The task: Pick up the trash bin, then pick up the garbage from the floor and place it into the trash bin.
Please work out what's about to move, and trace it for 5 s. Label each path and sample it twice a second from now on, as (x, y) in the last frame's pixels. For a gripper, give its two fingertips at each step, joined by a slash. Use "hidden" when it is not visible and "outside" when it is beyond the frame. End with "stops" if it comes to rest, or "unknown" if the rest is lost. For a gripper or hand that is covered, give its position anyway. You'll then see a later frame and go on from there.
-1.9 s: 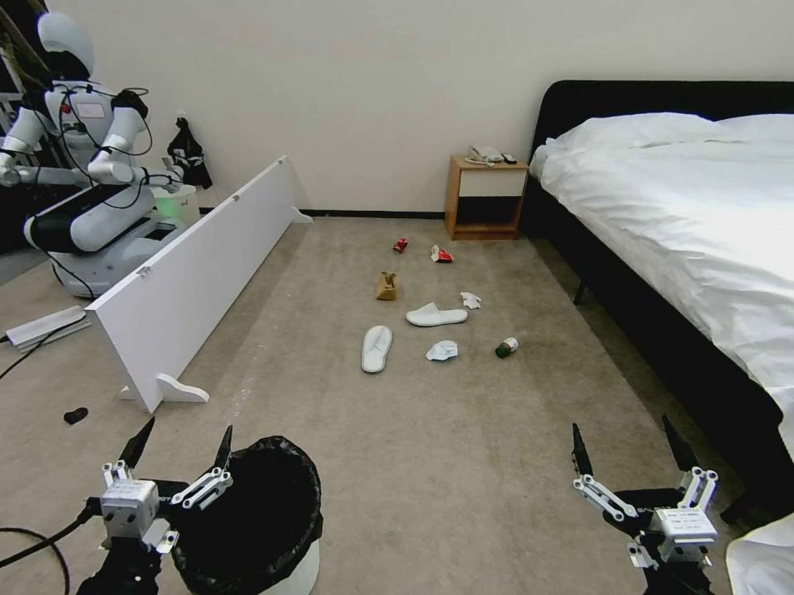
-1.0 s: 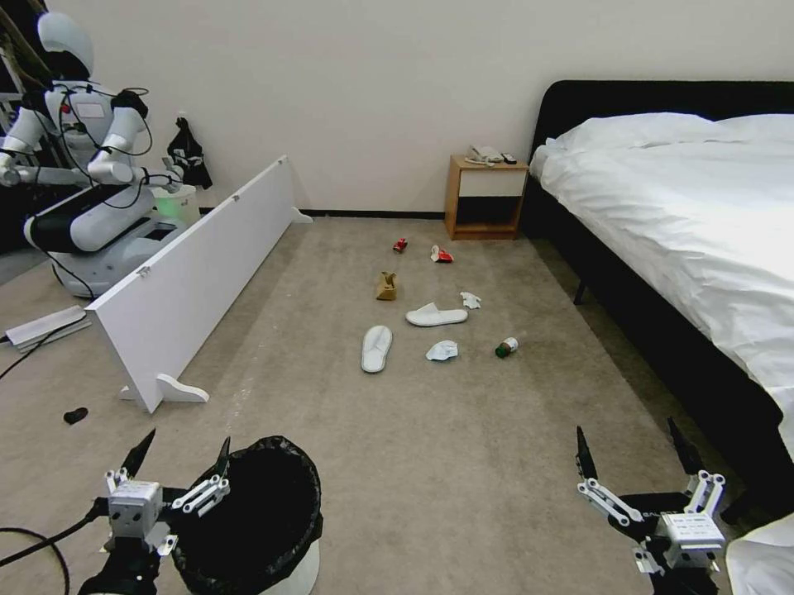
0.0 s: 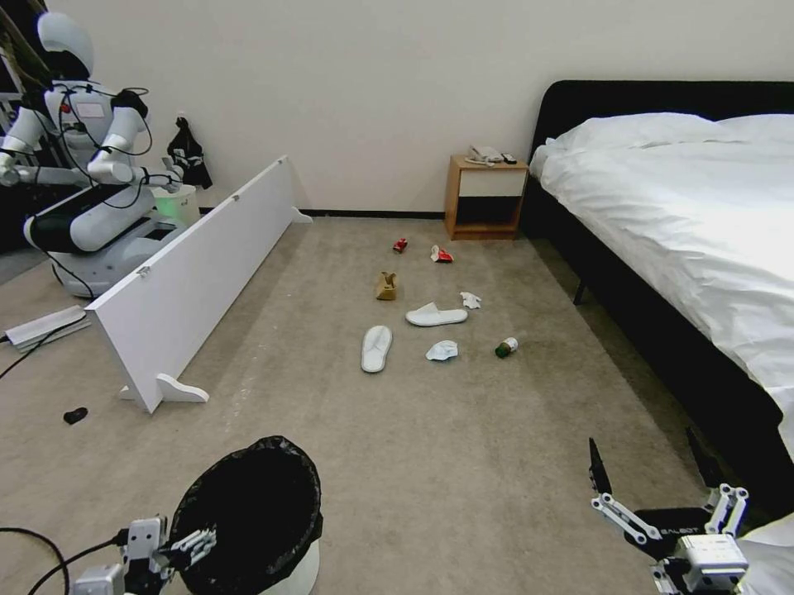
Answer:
white trash bin with black liner: (248, 522) (248, 522) (245, 523) (245, 529) (246, 532) (253, 526) (276, 500) (281, 503) (261, 536) stops
robot's left gripper: (155, 523)/(216, 517) (162, 507)/(219, 500) (167, 519)/(221, 509) (179, 522)/(210, 516) (190, 526)/(203, 524) (198, 520)/(204, 519) (211, 465)/(214, 465) (215, 470)/(218, 470) (185, 524)/(188, 523) (186, 531)/(189, 530) (192, 519)/(195, 519)
robot's right gripper: (690, 437)/(594, 446) (685, 442)/(589, 451) (683, 442)/(587, 451) (683, 441)/(587, 450) (683, 441)/(587, 450) (685, 442)/(588, 451) (693, 445)/(595, 451) (694, 455)/(600, 460) (670, 469)/(585, 477) (652, 478)/(569, 489) (649, 478)/(567, 491)

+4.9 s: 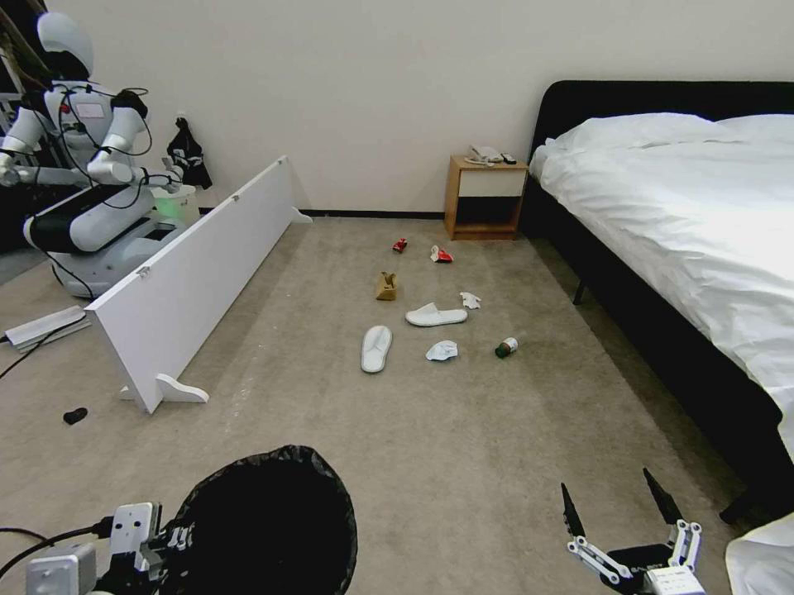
white trash bin with black liner: (262, 542) (269, 539) (268, 526) (266, 502) (273, 493) stops
clear plastic bottle with green cap: (510, 346) (510, 346) (510, 346) (510, 346) (510, 346) (510, 347) (514, 353) (517, 364) (522, 377) (533, 396) (545, 419)
pale blue face mask: (442, 351) (442, 351) (442, 351) (442, 351) (442, 351) (442, 353) (444, 358) (445, 371) (448, 383) (453, 404) (459, 429)
robot's left gripper: (190, 518)/(194, 517) (199, 523)/(202, 522) (196, 516)/(200, 515) (197, 465)/(200, 465) (203, 468)/(206, 467) (204, 474)/(208, 474) stops

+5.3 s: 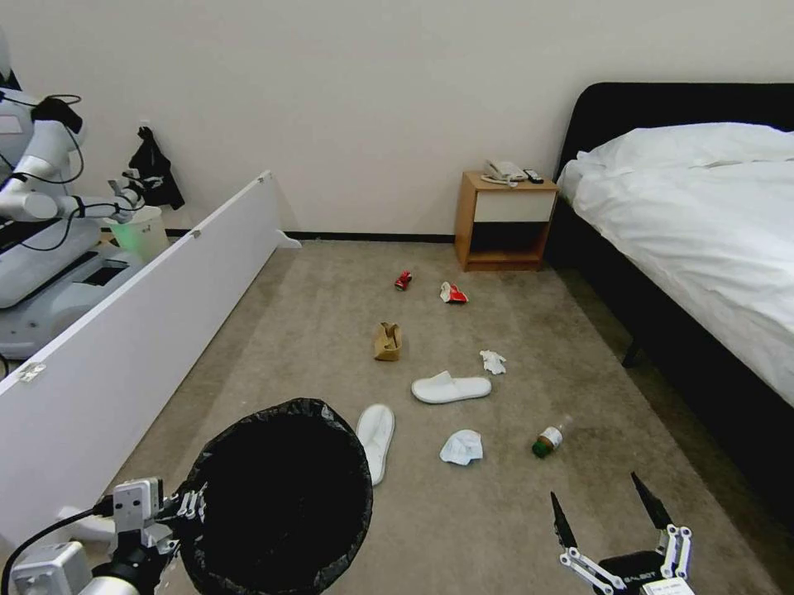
white trash bin with black liner: (275, 498) (275, 498) (275, 498) (273, 498) (262, 496) (254, 496) (251, 498) (248, 500) (244, 502) stops
clear plastic bottle with green cap: (552, 436) (567, 471) (585, 511) (593, 529) stops
pale blue face mask: (462, 447) (468, 485) (476, 528) (480, 548) stops
robot's left gripper: (204, 476)/(207, 476) (204, 476)/(207, 475) (204, 476)/(207, 475) (203, 475)/(206, 475) (194, 476)/(197, 475) (167, 480)/(170, 479) (175, 478)/(178, 477) (171, 485)/(174, 485) (165, 490)/(169, 490) stops
robot's right gripper: (636, 482)/(555, 500) (635, 483)/(554, 501) (635, 482)/(554, 500) (640, 473)/(557, 490) (630, 474)/(550, 488) (651, 482)/(577, 482) (670, 507)/(602, 498) (635, 533)/(578, 520) (598, 525)/(548, 512) (593, 543)/(544, 527) (590, 538)/(542, 521)

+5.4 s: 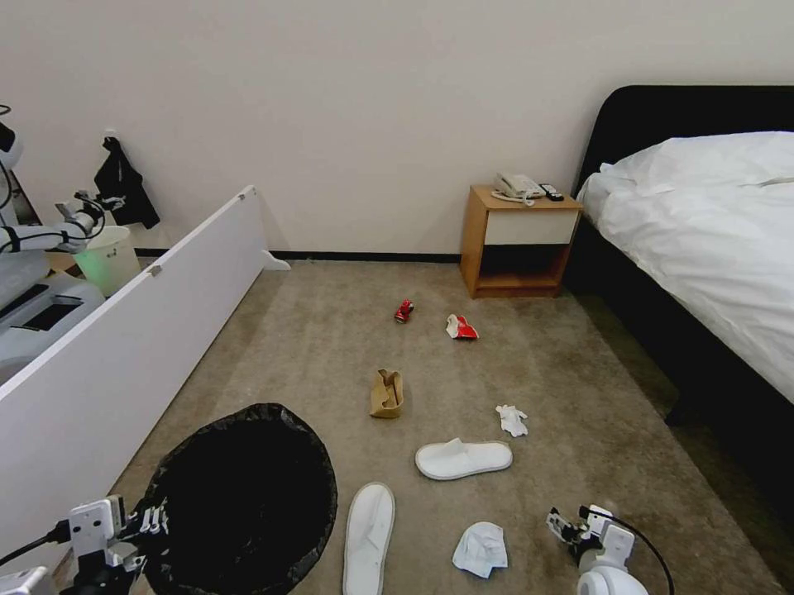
white trash bin with black liner: (239, 503) (242, 503) (242, 505) (242, 504) (243, 504) (243, 503) (246, 506) (253, 515) (275, 518) (300, 519) (303, 522)
clear plastic bottle with green cap: (593, 531) (593, 531) (593, 531) (593, 529) (594, 527) (594, 526) (615, 488) (611, 392) (525, 342) (419, 308) (344, 336)
robot's left gripper: (162, 492)/(165, 491) (163, 492)/(166, 491) (163, 493)/(167, 492) (164, 490)/(167, 489) (165, 490)/(168, 489) (167, 491)/(170, 490) (169, 491)/(172, 490) (183, 498)/(186, 497) (202, 503)/(205, 502) (234, 500)/(237, 500) (233, 497)/(235, 497)
robot's right gripper: (602, 535)/(555, 512) (612, 548)/(564, 523) (606, 546)/(559, 521) (611, 550)/(565, 523) (606, 543)/(572, 524) (605, 540)/(590, 532) (624, 513)/(607, 505) (625, 399)/(606, 400) (549, 330)/(534, 338) (416, 315)/(407, 330) (329, 350)/(319, 367)

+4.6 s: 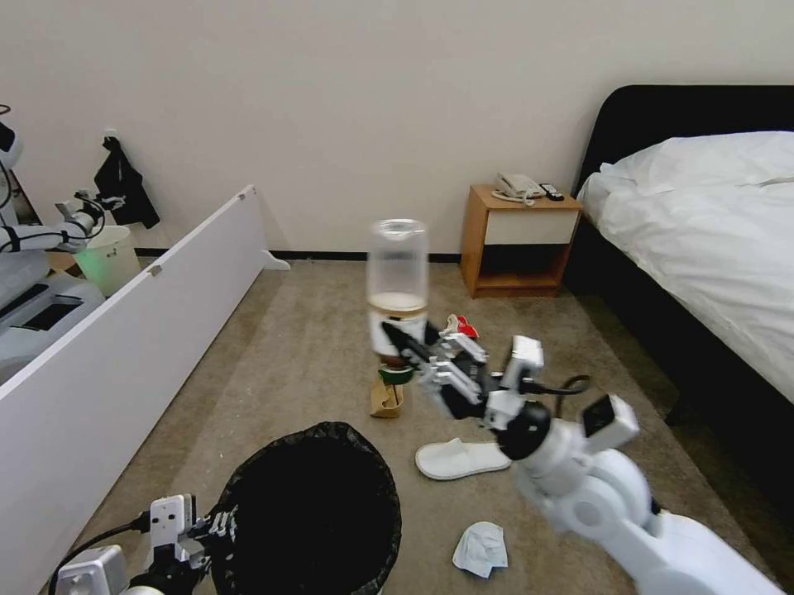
white trash bin with black liner: (305, 519) (302, 522) (301, 521) (307, 523) (302, 523) (296, 522) (292, 521) (287, 520) stops
clear plastic bottle with green cap: (398, 301) (331, 345) (329, 465) (346, 561) (351, 577) (348, 575) (343, 574) (337, 572) stops
robot's left gripper: (235, 500)/(238, 500) (231, 499)/(234, 498) (232, 503)/(235, 502) (238, 508)/(240, 507) (232, 511)/(235, 510) (221, 505)/(224, 504) (209, 502)/(212, 501) (211, 505)/(214, 504) stops
robot's right gripper: (396, 317)/(387, 332) (324, 367)/(315, 386) (331, 412)/(316, 449) (341, 410)/(316, 477) (392, 361)/(360, 403) (525, 365)/(480, 376) (558, 417)/(508, 427) (559, 462)/(509, 470) (545, 484)/(498, 490) (528, 499)/(482, 501) (526, 507)/(480, 508)

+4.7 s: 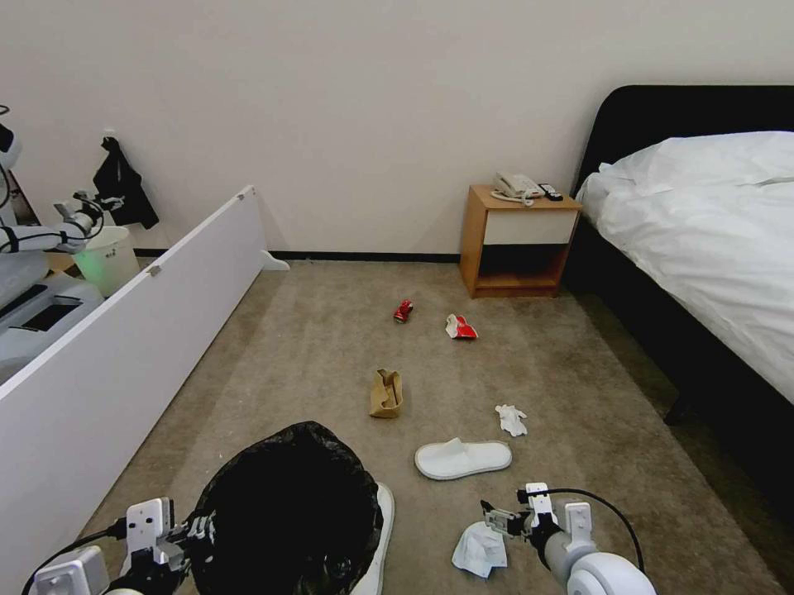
pale blue face mask: (480, 549) (480, 549) (480, 549) (480, 549) (480, 549) (481, 550) (483, 552) (486, 548) (492, 523) (492, 431) (451, 354)
robot's right gripper: (529, 503)/(483, 505) (525, 510)/(480, 511) (513, 522)/(469, 524) (514, 529)/(470, 530) (514, 531)/(470, 533) (500, 531)/(472, 532) (492, 539)/(488, 539) (490, 536)/(490, 536) (500, 509)/(499, 509) (514, 415)/(514, 415) (470, 328)/(469, 328)

